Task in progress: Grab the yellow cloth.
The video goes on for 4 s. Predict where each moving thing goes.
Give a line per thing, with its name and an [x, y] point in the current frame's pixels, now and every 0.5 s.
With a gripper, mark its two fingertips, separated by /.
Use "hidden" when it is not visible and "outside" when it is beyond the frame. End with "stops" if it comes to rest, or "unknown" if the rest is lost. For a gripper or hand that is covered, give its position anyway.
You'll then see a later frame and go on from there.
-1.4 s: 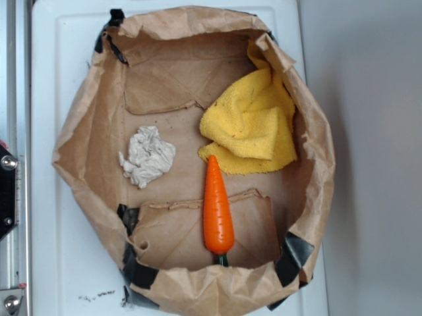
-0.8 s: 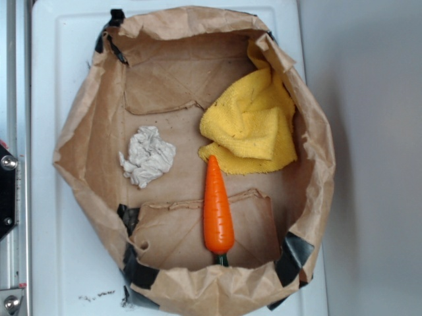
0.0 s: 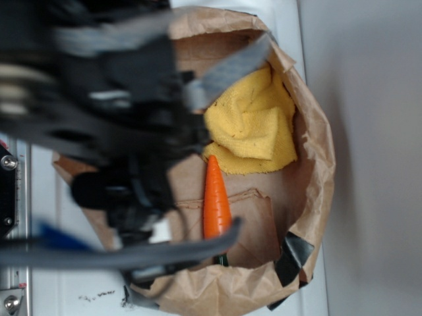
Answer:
black robot gripper: [155, 221]/[155, 92] [188, 212]/[188, 92] [194, 211]/[194, 92] [184, 202]/[184, 92] [199, 191]/[200, 92] [223, 180]/[225, 91] [249, 171]/[252, 93] [264, 165]/[268, 98] [258, 161]/[264, 102]

